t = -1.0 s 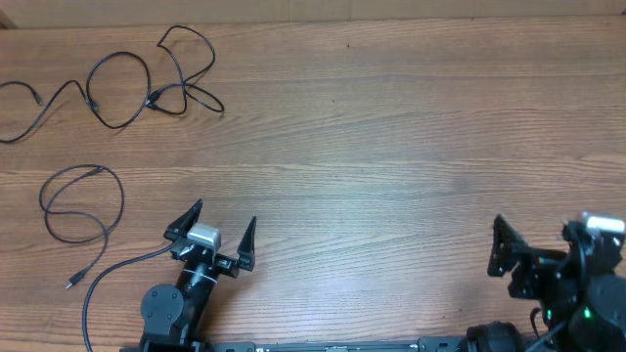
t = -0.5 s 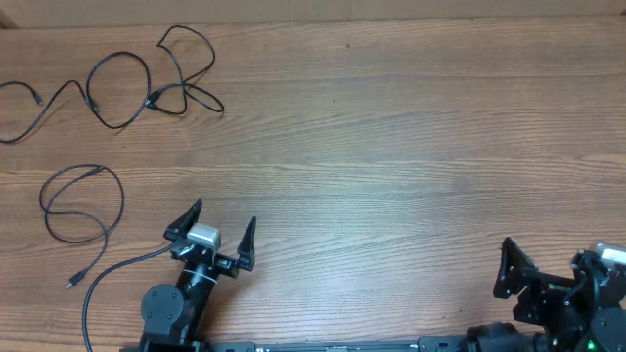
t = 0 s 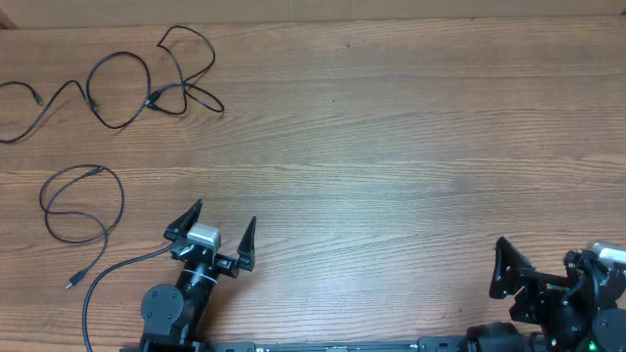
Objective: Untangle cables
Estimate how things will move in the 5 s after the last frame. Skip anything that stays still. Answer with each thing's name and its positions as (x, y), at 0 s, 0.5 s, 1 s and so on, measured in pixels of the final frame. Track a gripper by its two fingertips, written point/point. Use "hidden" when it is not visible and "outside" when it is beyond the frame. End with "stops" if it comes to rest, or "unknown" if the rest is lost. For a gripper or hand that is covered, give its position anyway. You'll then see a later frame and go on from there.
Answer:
robot's right gripper: (503, 240)/(566, 253) (500, 238)/(563, 248) (537, 285)/(610, 292) (550, 257)/(624, 261) (469, 193)/(526, 191) (472, 193)/(526, 191) (458, 192)/(510, 187) (451, 196)/(500, 192) (444, 199)/(497, 191) stops

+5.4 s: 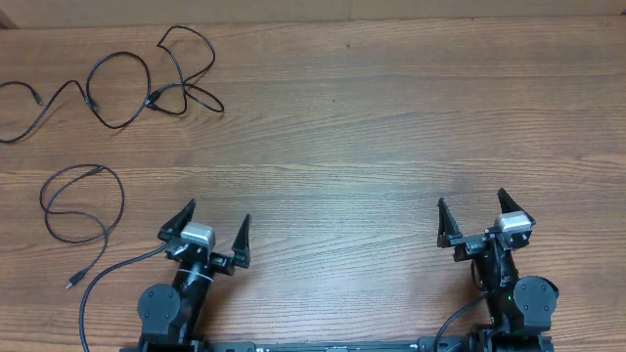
robot's left gripper: (197, 202)/(247, 215) (186, 202)/(237, 211) (186, 202)/(237, 211) (176, 203)/(229, 208) (175, 203)/(227, 208) stops

